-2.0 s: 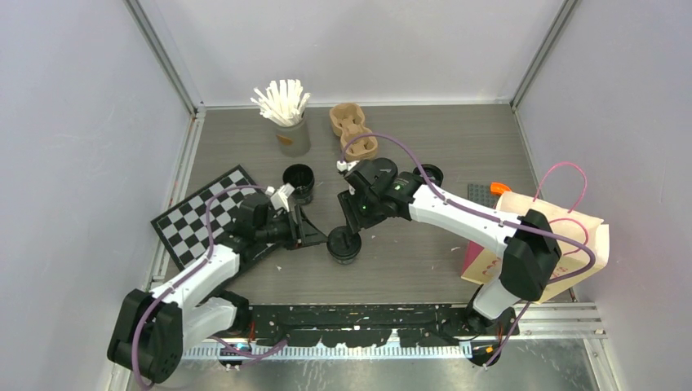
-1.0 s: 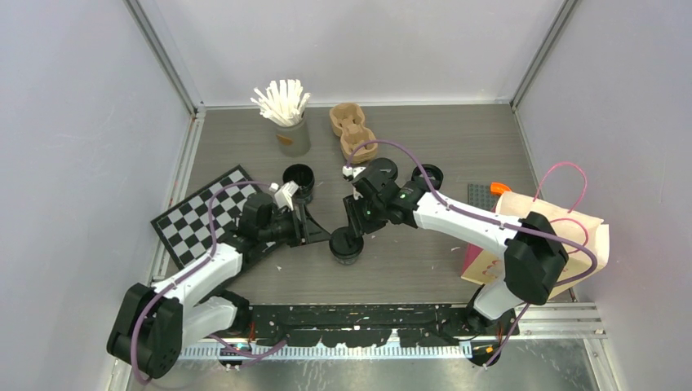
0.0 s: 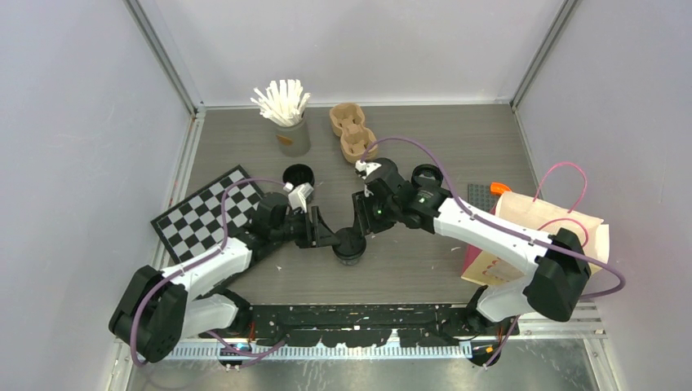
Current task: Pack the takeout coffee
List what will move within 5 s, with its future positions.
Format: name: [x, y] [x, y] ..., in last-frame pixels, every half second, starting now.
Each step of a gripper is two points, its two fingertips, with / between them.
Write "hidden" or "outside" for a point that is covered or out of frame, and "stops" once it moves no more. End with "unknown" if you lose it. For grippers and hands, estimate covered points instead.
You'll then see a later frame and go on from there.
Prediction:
robot's right gripper: [355, 231]/[366, 227] [356, 242]/[365, 240] [359, 245]/[365, 244] [359, 246]/[365, 245] [357, 245]/[363, 243] [355, 241]/[361, 239] [348, 239]/[353, 237] [347, 238]/[353, 236] [350, 249]/[364, 245] [353, 249]/[367, 245] [359, 239]/[375, 234]

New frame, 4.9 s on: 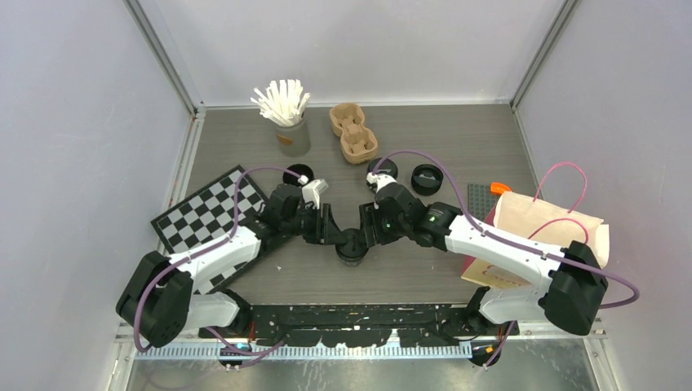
robot's left gripper: [338, 238]/[345, 239] [341, 239]/[348, 240] [334, 231]/[347, 232] [325, 253]/[337, 252] [328, 252]/[338, 249] [332, 249]/[337, 248] [331, 249]/[337, 248] [321, 235]/[335, 234] [268, 223]/[297, 230] [257, 230]/[288, 238] [255, 230]/[286, 238]
robot's right gripper: [360, 239]/[375, 234] [353, 242]/[366, 237] [352, 241]/[364, 238] [351, 241]/[363, 238] [351, 242]/[362, 239] [351, 242]/[362, 239] [350, 242]/[364, 239] [353, 232]/[379, 220] [346, 244]/[370, 226] [335, 248]/[357, 230] [338, 250]/[361, 231]

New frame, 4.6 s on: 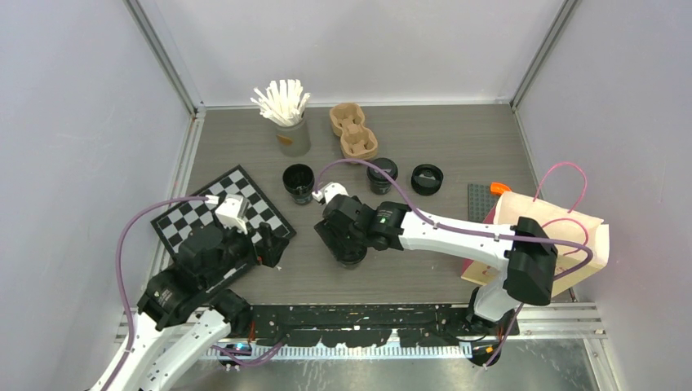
black lidded coffee cup: [349, 249] [349, 249] [349, 249] [349, 249] [354, 249] [392, 219] [401, 212] [410, 205] stops
robot's left gripper: [256, 230]/[287, 238] [255, 230]/[286, 238] [254, 230]/[285, 238] [254, 230]/[285, 238] [253, 230]/[285, 237] [253, 229]/[284, 237] [253, 230]/[284, 237] [253, 230]/[284, 237] [249, 229]/[281, 235] [252, 227]/[282, 231] [255, 222]/[286, 224]
robot's right gripper: [335, 248]/[357, 230] [337, 250]/[360, 231] [336, 252]/[360, 232] [338, 254]/[362, 234] [341, 252]/[363, 234] [380, 219]/[406, 210] [400, 201]/[426, 196] [397, 199]/[426, 194] [398, 184]/[429, 179] [403, 183]/[433, 179] [432, 166]/[461, 166]

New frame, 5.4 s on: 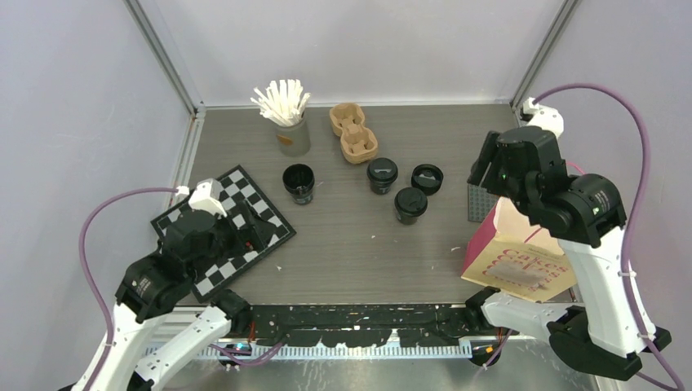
tan and pink paper bag: [534, 246] [534, 246] [513, 246] [483, 246] [453, 245] [390, 244] [348, 230] [335, 222] stops
robot's left gripper: [245, 233]/[275, 225] [256, 238]/[286, 230] [258, 240]/[288, 232] [255, 242]/[285, 234] [268, 240]/[298, 231] [251, 220]/[277, 202] [258, 218]/[281, 199] [263, 217]/[285, 198] [256, 222]/[283, 206] [257, 224]/[284, 210] [260, 227]/[285, 215]
robot's right gripper: [473, 167]/[502, 175] [486, 198]/[511, 208] [492, 217]/[495, 217] [471, 229]/[471, 229] [425, 217]/[425, 217] [329, 229]/[329, 229] [312, 232]/[312, 232] [318, 244]/[318, 244] [308, 237]/[318, 216] [304, 136]/[333, 118] [370, 94]/[394, 95]

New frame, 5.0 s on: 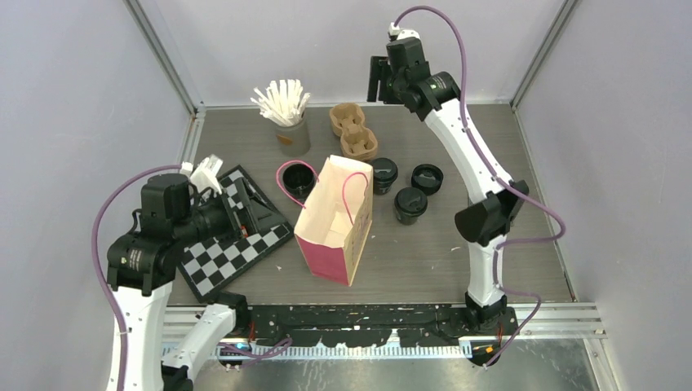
robot's left gripper: [260, 228]/[284, 216] [264, 221]/[288, 207] [266, 191]/[287, 182] [272, 180]/[273, 179] [263, 195]/[265, 195] [260, 194]/[265, 193] [254, 194]/[264, 191] [251, 195]/[265, 191] stops
robot's right gripper: [369, 93]/[393, 94] [368, 114]/[384, 113] [353, 127]/[368, 125] [347, 129]/[361, 125] [343, 129]/[357, 124] [346, 129]/[355, 126] [346, 127]/[354, 124] [343, 123]/[352, 121] [345, 129]/[354, 126] stops

